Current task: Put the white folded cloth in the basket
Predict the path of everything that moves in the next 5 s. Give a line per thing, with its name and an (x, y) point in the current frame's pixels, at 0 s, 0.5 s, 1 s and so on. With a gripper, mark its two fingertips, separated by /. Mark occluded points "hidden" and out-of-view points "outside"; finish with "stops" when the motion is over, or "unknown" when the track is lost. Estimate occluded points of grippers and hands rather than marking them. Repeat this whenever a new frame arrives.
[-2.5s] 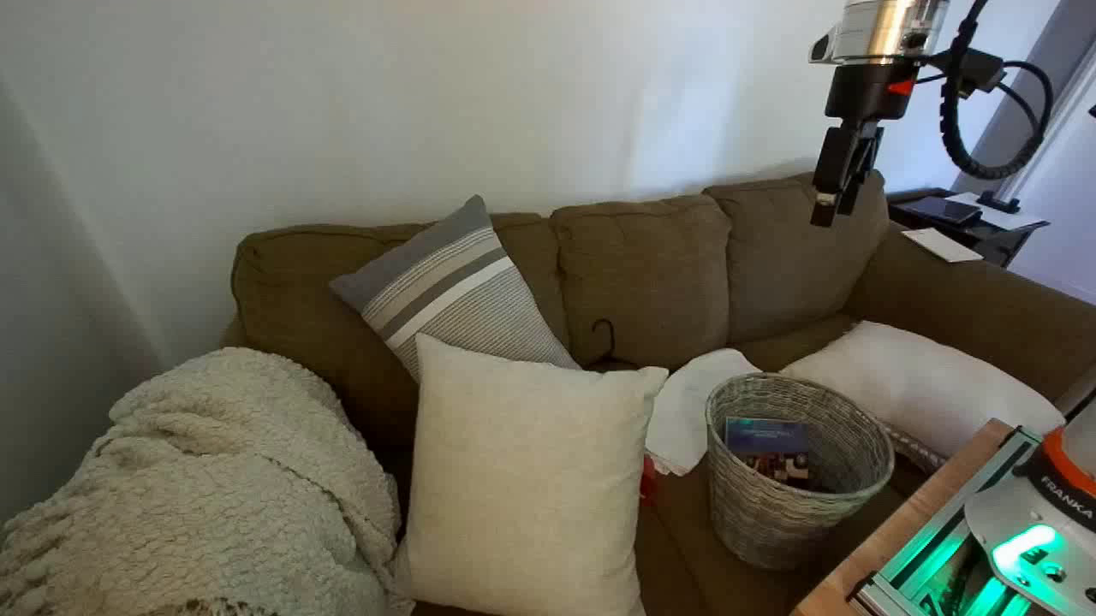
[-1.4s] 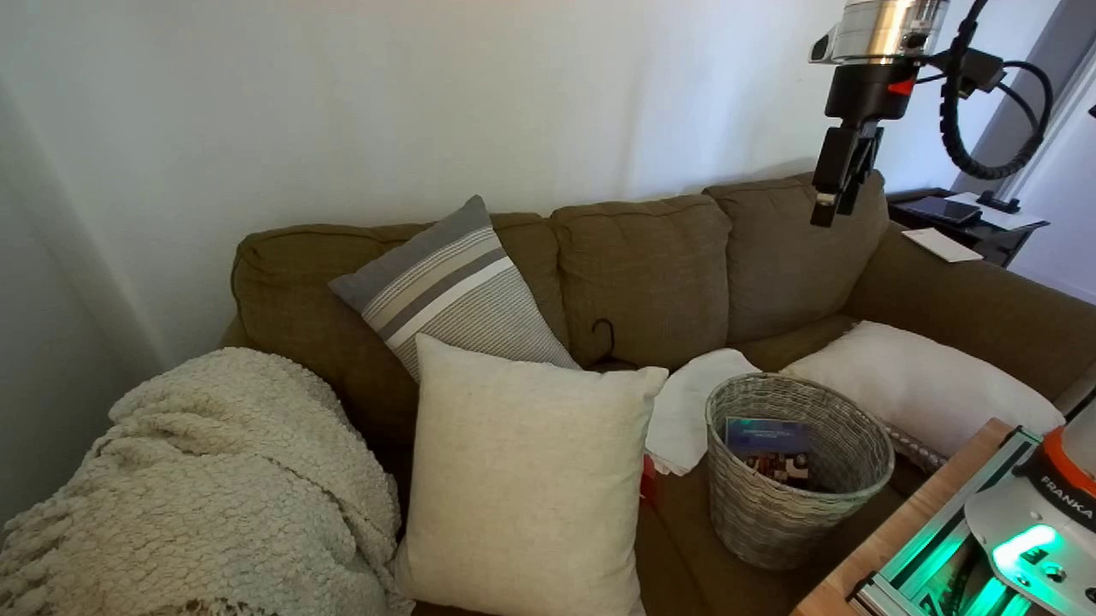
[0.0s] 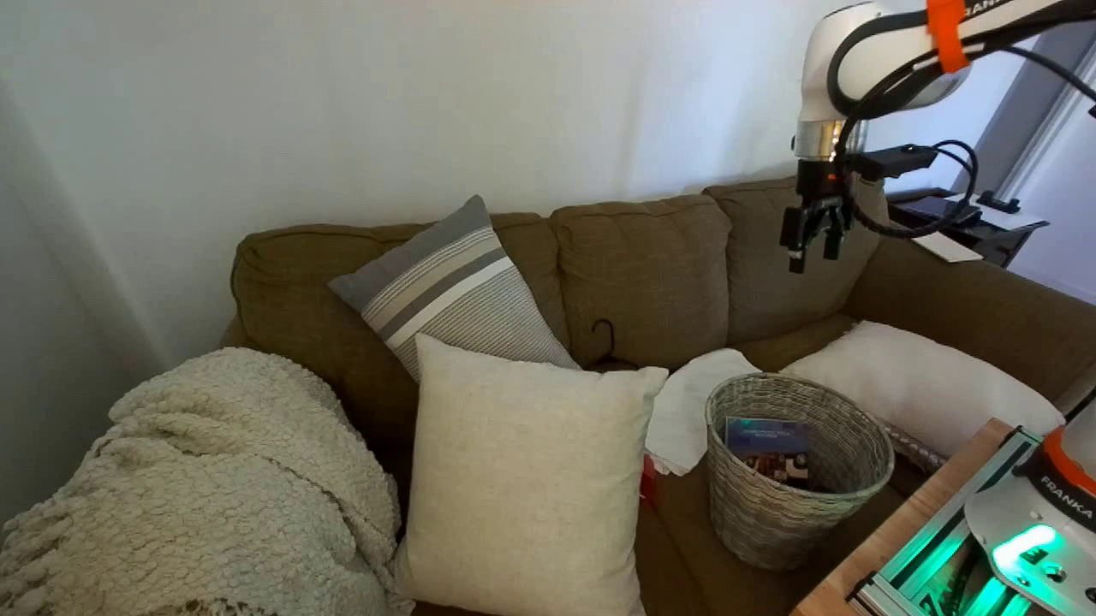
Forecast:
gripper: (829, 258)/(799, 271) (828, 251)/(800, 272) (828, 251)/(801, 272) (809, 274)/(786, 294) (799, 305)/(783, 323) (796, 331)/(778, 348) (790, 374)/(768, 392) (782, 373)/(760, 391) (769, 370)/(750, 390) (744, 379)/(728, 401) (725, 384)/(707, 403)

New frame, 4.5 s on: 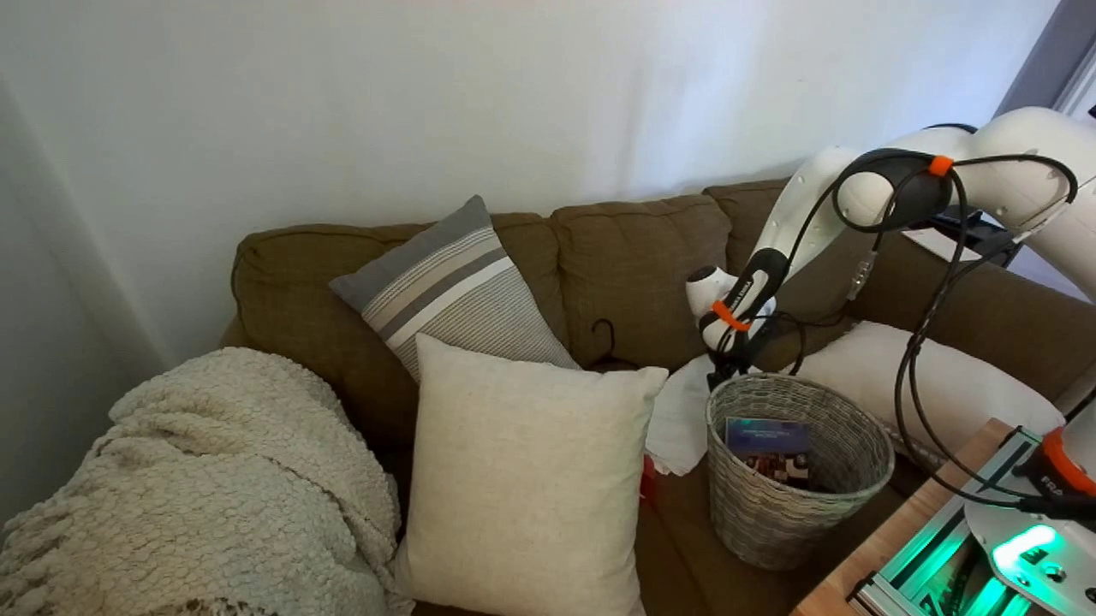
white folded cloth: (699, 407) (699, 407) (699, 407) (699, 407) (698, 408) (697, 410) (697, 411) (693, 408) (682, 376) (701, 320) (716, 301)
gripper: (744, 379)/(728, 401) (727, 383)/(709, 402) (710, 388)/(691, 405) (707, 388)/(690, 406) (707, 388)/(689, 405) (705, 397)/(687, 412) (700, 402)/(692, 409) (697, 397)/(694, 399) (686, 337)/(684, 339) (706, 276)/(705, 279) (751, 236)/(749, 239)

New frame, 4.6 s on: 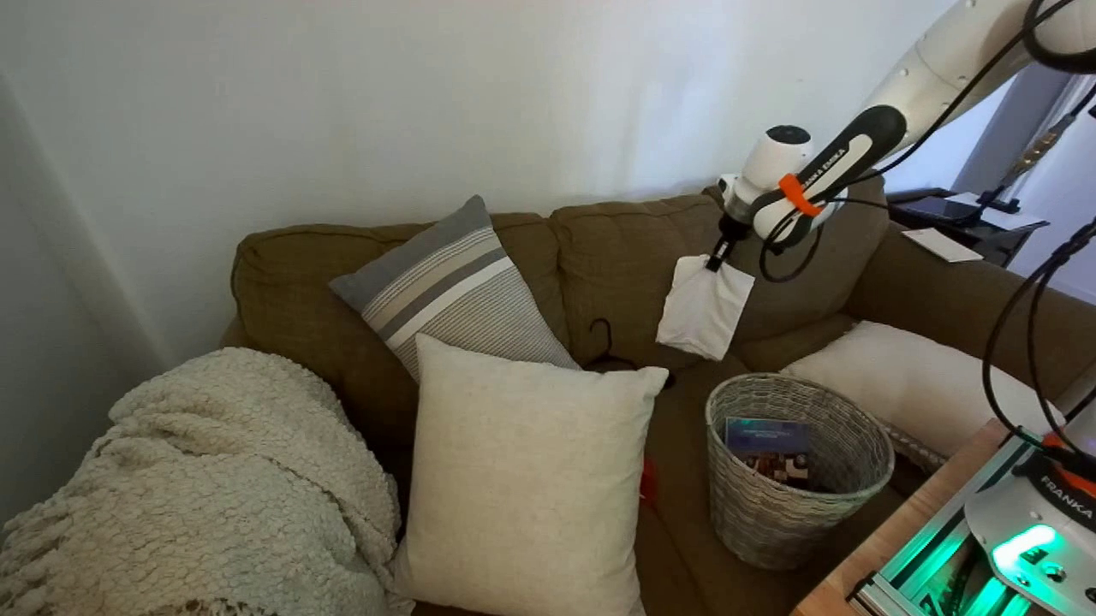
white folded cloth: (706, 308) (719, 299) (733, 290) (771, 292) (813, 296) (855, 299) (871, 375) (861, 405) (844, 419) (827, 434) (812, 441)
gripper: (714, 265)/(713, 267) (751, 234)/(749, 237) (745, 242)/(743, 245) (741, 252)/(741, 255) (834, 201)/(837, 202) (879, 225)/(884, 225) (888, 303)/(893, 303) (881, 341)/(884, 341) (848, 360)/(850, 361) (830, 392)/(830, 393) (814, 410)/(815, 410)

